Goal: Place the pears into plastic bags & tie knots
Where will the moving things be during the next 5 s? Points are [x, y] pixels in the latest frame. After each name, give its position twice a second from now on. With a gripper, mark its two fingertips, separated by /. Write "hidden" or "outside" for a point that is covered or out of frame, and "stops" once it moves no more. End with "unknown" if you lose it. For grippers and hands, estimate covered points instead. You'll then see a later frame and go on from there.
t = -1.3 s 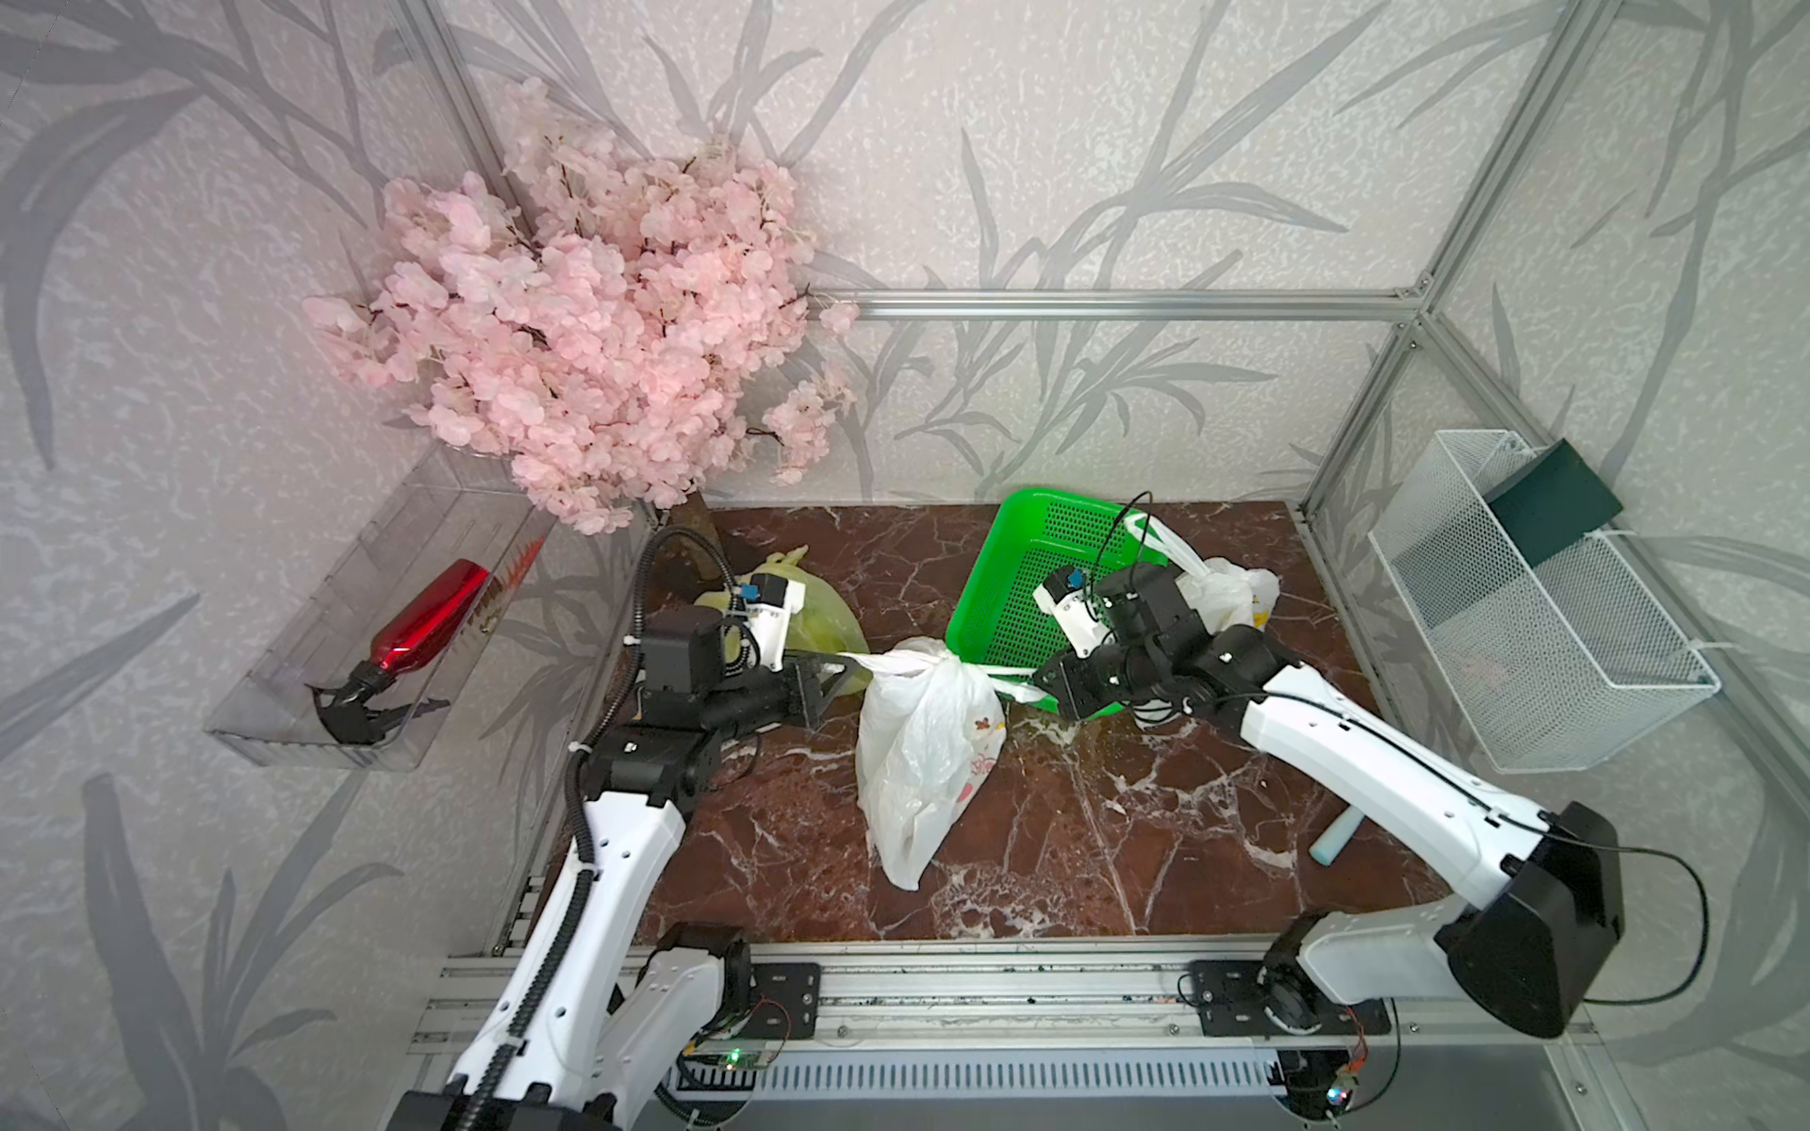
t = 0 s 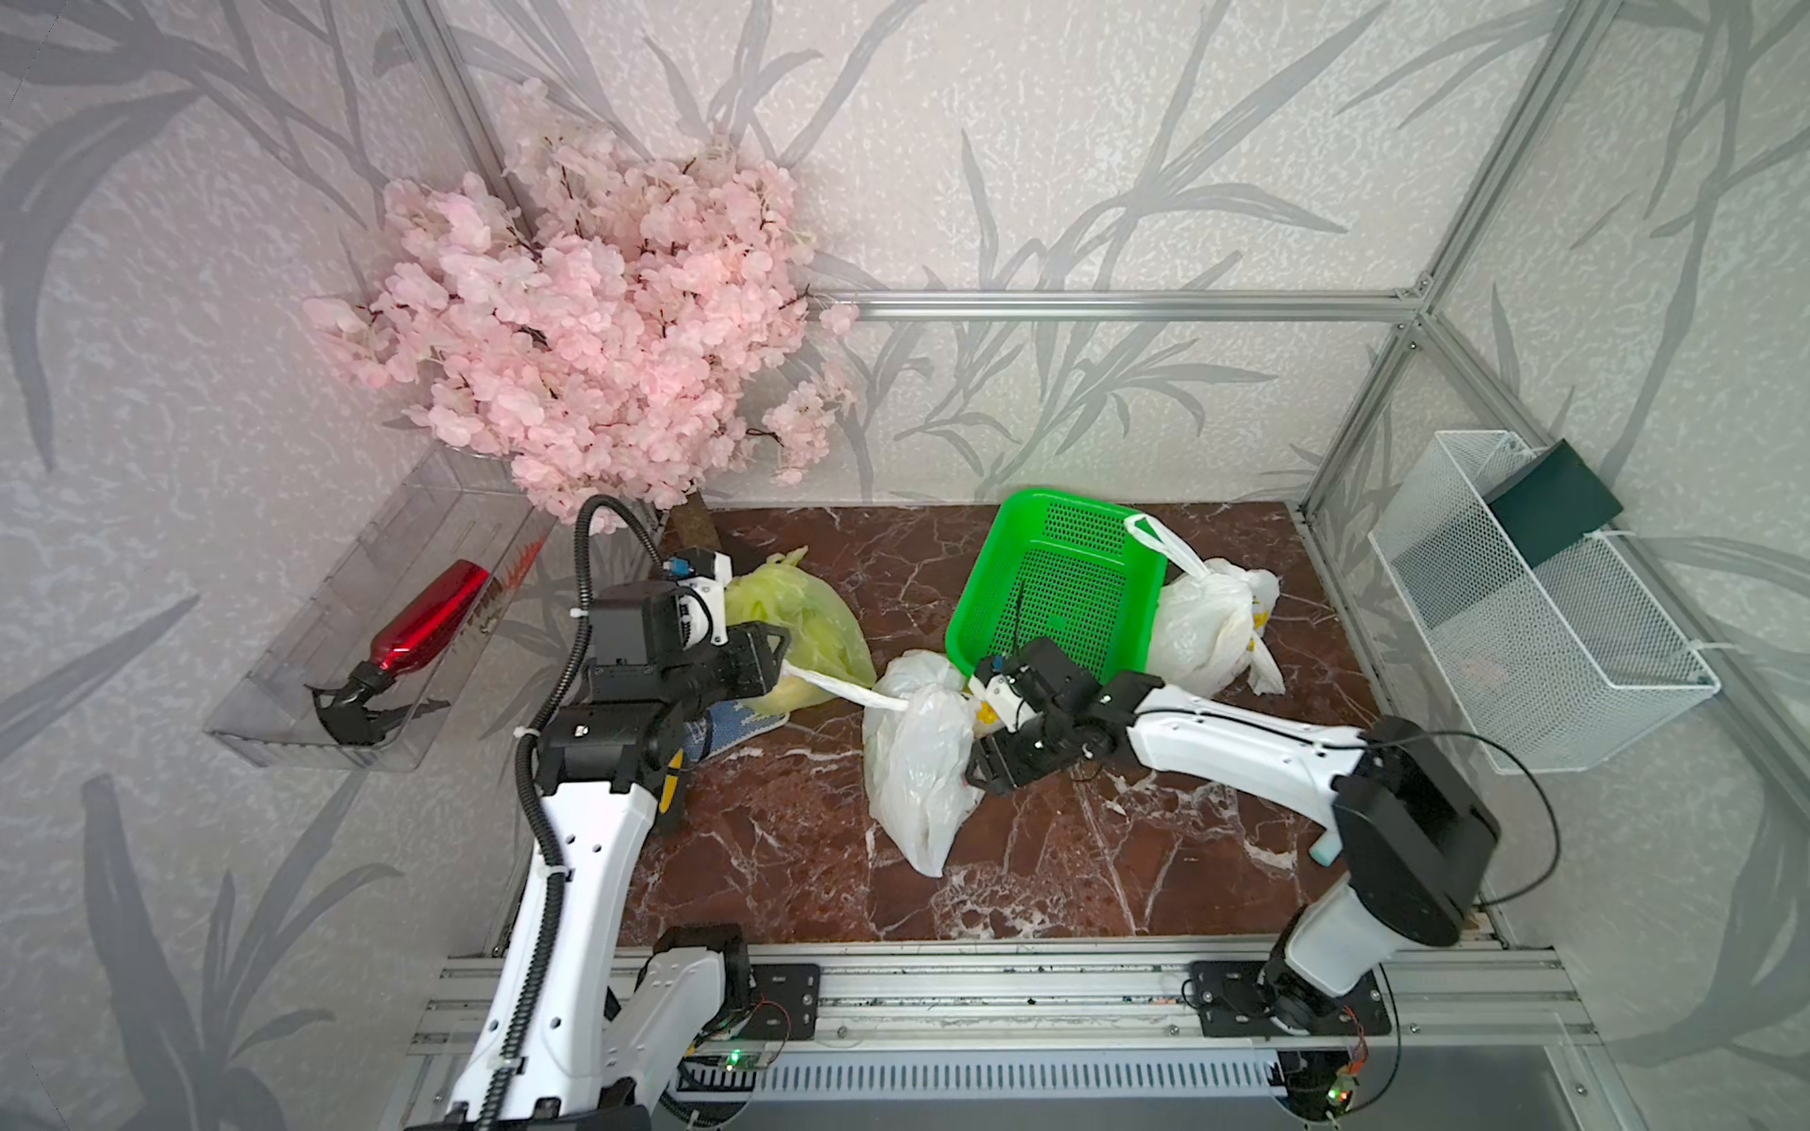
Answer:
white printed plastic bag: [922, 755] [876, 752] [840, 749] stops
robot's left gripper: [759, 639]/[788, 635] [790, 643]/[819, 642] [817, 656]/[857, 665] [699, 674]/[746, 662] [703, 677]/[748, 666] [705, 672]/[776, 660] stops
robot's right gripper: [968, 779]/[1008, 760] [826, 785]/[865, 756] [1036, 721]/[1086, 684] [1207, 676]/[1275, 680] [1184, 670]/[1250, 670] [1166, 666]/[1236, 661] stops

